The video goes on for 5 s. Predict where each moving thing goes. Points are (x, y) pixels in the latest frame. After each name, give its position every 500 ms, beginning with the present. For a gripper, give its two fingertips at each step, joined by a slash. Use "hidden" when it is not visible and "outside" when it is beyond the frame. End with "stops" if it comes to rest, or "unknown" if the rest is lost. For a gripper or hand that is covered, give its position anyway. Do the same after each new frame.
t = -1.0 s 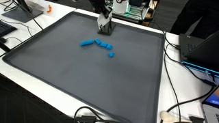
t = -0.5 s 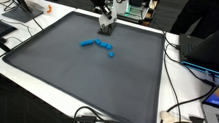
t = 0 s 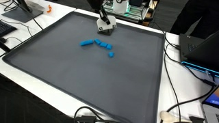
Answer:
white dough cutter with markers: (106, 23) (105, 24) (105, 25) (105, 26) (105, 25) (104, 25) (104, 24) (103, 25) (103, 26) stops
gripper: (109, 23)/(109, 24) (107, 25)/(107, 25) (107, 26)/(107, 26) (107, 27)/(107, 27) (107, 27)/(107, 27) (106, 26)/(106, 26) (106, 25)/(106, 26) (105, 26)/(104, 27) stops

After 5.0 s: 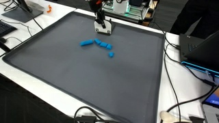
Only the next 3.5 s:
gripper: (105, 28)/(105, 28) (105, 28)/(105, 28) (106, 27)/(105, 30) (105, 22)/(102, 28) (103, 19)/(99, 25) (102, 13)/(98, 19) (98, 7)/(98, 13) (94, 1)/(102, 7)

